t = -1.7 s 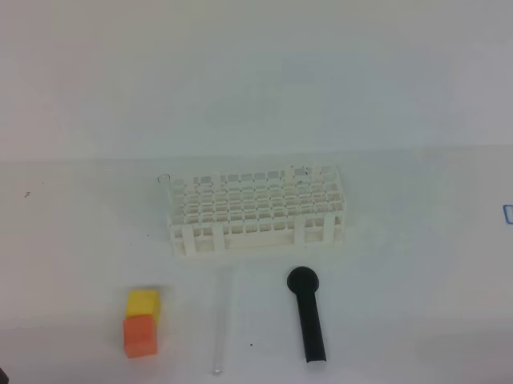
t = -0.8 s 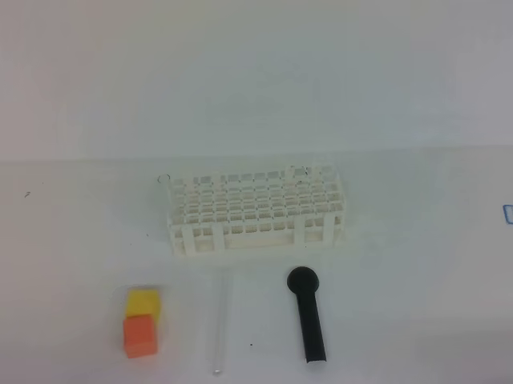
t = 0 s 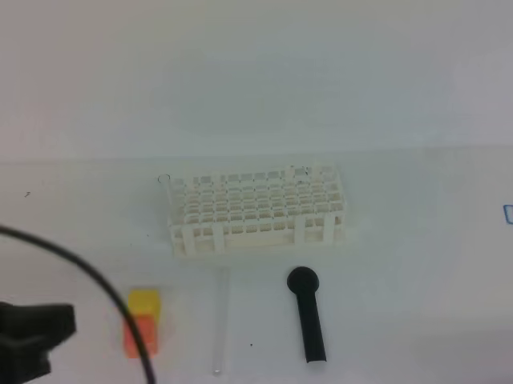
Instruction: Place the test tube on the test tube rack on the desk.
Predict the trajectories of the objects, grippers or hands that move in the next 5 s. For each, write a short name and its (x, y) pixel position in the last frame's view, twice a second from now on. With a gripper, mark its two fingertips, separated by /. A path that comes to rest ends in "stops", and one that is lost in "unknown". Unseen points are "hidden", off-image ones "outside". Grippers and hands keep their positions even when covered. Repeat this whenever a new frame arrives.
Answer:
clear glass test tube: (221, 322) (221, 322) (221, 322) (221, 322) (221, 322) (222, 322) (231, 306) (253, 236) (254, 240) (187, 244) (171, 235)
left gripper: outside outside (176, 363)/(202, 364) (200, 327)/(228, 329) (201, 346)/(239, 350) (204, 353)/(235, 357) (213, 339)/(229, 343) (238, 273)/(254, 277) (241, 272)/(257, 280) (179, 280)/(198, 289) (172, 275)/(194, 284)

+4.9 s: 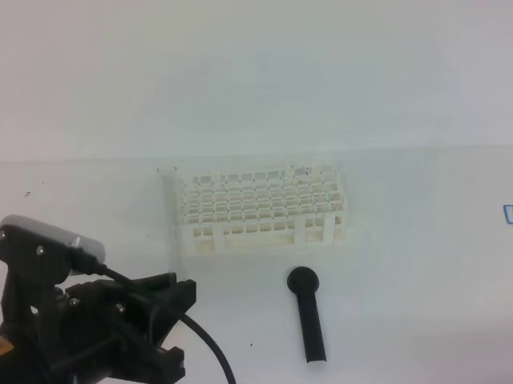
clear glass test tube: (174, 234) (161, 239) (165, 257) (234, 310) (266, 333) (275, 348) (285, 365) (321, 333) (322, 327) (322, 328) (322, 332)
left gripper: (174, 275)/(194, 284) (166, 273)/(192, 283) (171, 283)/(198, 297) (235, 332)/(255, 351) (266, 356)/(285, 377) (273, 370)/(291, 382) (281, 382)/(298, 382) (314, 360)/(333, 382) (319, 353)/(337, 377) (319, 355)/(337, 378) (320, 360)/(339, 382)
right gripper: outside outside outside outside outside outside outside outside (415, 378)/(426, 325) (313, 335)/(329, 274) (298, 317)/(313, 284)

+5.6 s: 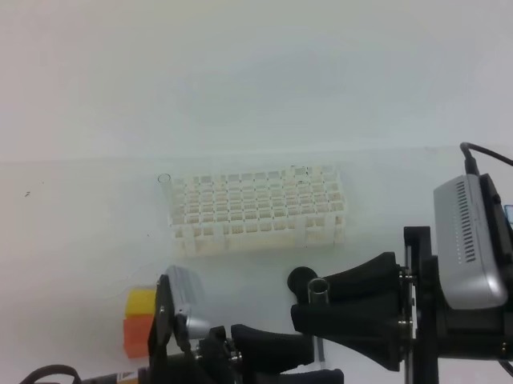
clear glass test tube: (321, 333) (378, 292) (436, 252) (456, 242) (452, 252) (444, 260) (430, 264) (416, 267) (410, 270) stops
left gripper: (313, 346)/(342, 376) (282, 347)/(304, 379) (251, 348)/(266, 382) (182, 323)/(195, 353) (87, 280)/(103, 301) (30, 254)/(47, 270) outside outside outside outside outside
right gripper: (293, 316)/(308, 288) (353, 271)/(369, 242) (414, 226)/(429, 197) (436, 215)/(450, 185) (431, 227)/(445, 197) (423, 236)/(435, 206) (407, 238)/(419, 210) (391, 241)/(402, 214) (384, 242)/(395, 216) stops

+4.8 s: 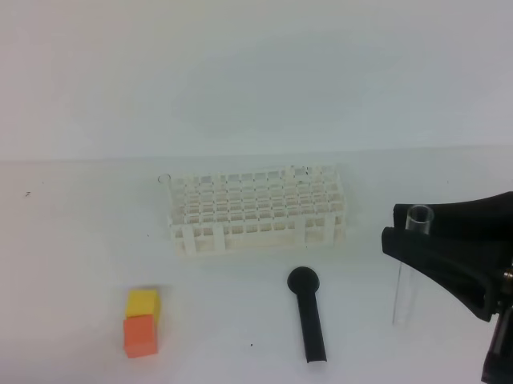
clear glass test tube: (409, 270) (409, 270) (408, 272) (408, 272) (407, 273) (407, 274) (395, 254) (349, 229) (224, 184) (185, 189) (184, 197)
right gripper: (383, 239)/(394, 214) (383, 238)/(394, 214) (383, 237)/(394, 214) (383, 237)/(394, 214) (382, 238)/(393, 215) (381, 239)/(393, 215) (367, 220)/(381, 199) (321, 189)/(337, 174) (198, 146)/(213, 134) (161, 155)/(175, 144) (161, 165)/(175, 155)

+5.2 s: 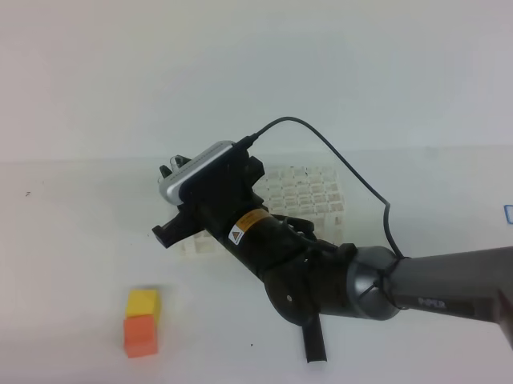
right gripper: (162, 168)/(176, 158) (160, 167)/(180, 153) (188, 130)/(206, 107) (286, 106)/(305, 78) (440, 87)/(462, 56) (489, 64)/(509, 28) outside outside outside outside outside

